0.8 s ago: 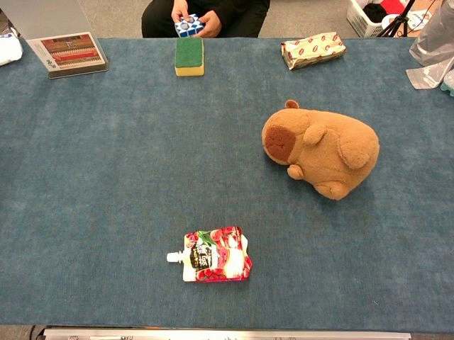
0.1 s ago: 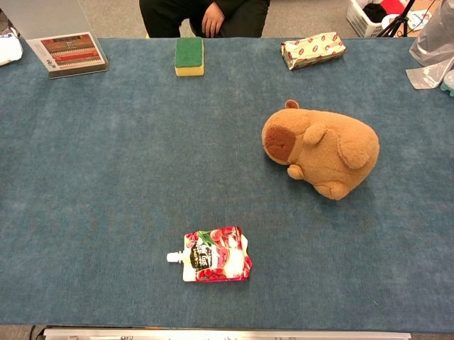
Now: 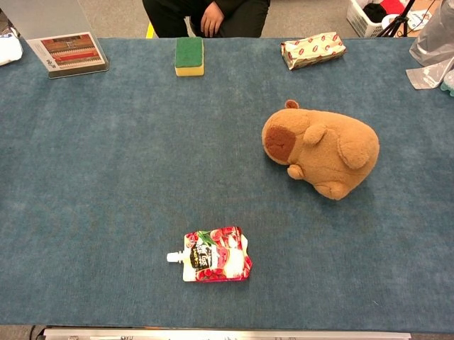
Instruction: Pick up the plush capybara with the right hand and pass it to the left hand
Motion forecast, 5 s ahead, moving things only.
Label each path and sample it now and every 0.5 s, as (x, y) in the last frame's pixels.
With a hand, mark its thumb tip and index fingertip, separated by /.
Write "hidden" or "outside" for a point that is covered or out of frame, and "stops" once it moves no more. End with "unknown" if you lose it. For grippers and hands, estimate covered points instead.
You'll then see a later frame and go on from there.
brown plush capybara: (322, 149) (322, 149) (322, 149) (318, 151) (314, 145) (312, 120) (282, 89) (244, 113) (229, 134) (227, 137) (218, 135)
left robot hand: outside outside outside outside outside outside outside (42, 131)/(45, 74) (61, 109)/(67, 43) (62, 99)/(84, 42) (65, 103)/(106, 56)
right robot hand: outside outside (369, 186)/(344, 109) (346, 189)/(322, 120) (332, 179)/(313, 115) (329, 158)/(315, 87) (306, 138)/(288, 48) (282, 158)/(248, 72) (274, 175)/(227, 96) (273, 177)/(223, 100) (268, 175)/(214, 97)

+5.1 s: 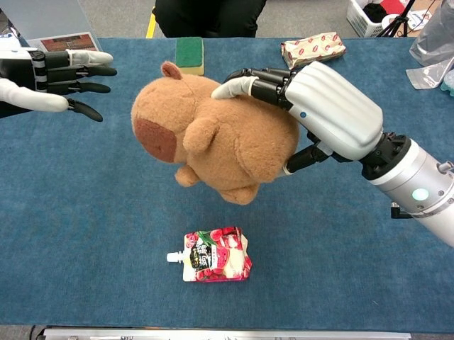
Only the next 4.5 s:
brown plush capybara: (216, 134) (202, 127) (191, 124) (179, 121) (168, 117) (168, 112) (167, 107) (161, 106) (151, 107) (140, 107)
left robot hand: (67, 104)/(111, 59) (96, 116)/(144, 70) (98, 109)/(146, 64) (105, 117)/(149, 68) (109, 113)/(135, 67) (109, 97)/(128, 60) (107, 81)/(120, 52) (103, 78)/(114, 51) (96, 77)/(106, 52) (86, 79)/(95, 55)
right robot hand: (267, 174)/(212, 96) (258, 169)/(198, 88) (248, 166)/(186, 85) (238, 162)/(175, 83) (231, 160)/(168, 79) (231, 160)/(172, 79) (220, 161)/(170, 55) (220, 162)/(173, 54) (235, 158)/(188, 45) (263, 157)/(226, 36)

